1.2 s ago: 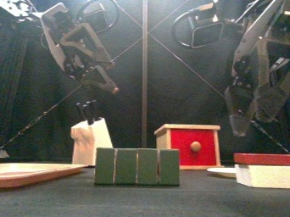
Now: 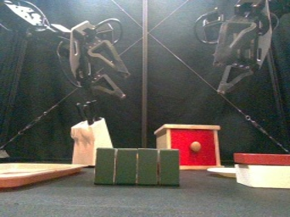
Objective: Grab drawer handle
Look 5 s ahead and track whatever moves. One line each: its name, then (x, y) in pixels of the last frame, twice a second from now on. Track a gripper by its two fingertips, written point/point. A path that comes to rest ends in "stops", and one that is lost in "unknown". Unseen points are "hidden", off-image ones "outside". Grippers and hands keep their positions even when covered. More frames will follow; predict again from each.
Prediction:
left gripper: (128, 75)/(124, 96) (141, 90)/(135, 104) (150, 106)/(146, 110) (159, 114)/(156, 117) (160, 119)/(157, 122) (161, 124)/(158, 127) stops
right gripper: (217, 65)/(220, 92) (211, 87)/(221, 110) (201, 106)/(216, 124) (196, 120)/(213, 133) (193, 117)/(212, 127) (190, 115)/(210, 122) (188, 124)/(210, 131) (187, 136)/(211, 143) (182, 143)/(207, 149) (185, 144)/(203, 149) (188, 146)/(199, 149)

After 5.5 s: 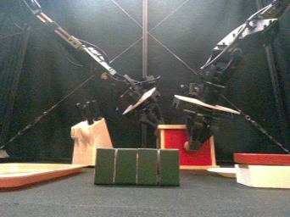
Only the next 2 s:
right gripper: (191, 148)/(194, 149) (187, 148)/(196, 149) (183, 148)/(197, 149) (187, 150)/(202, 151) (195, 153)/(208, 153)

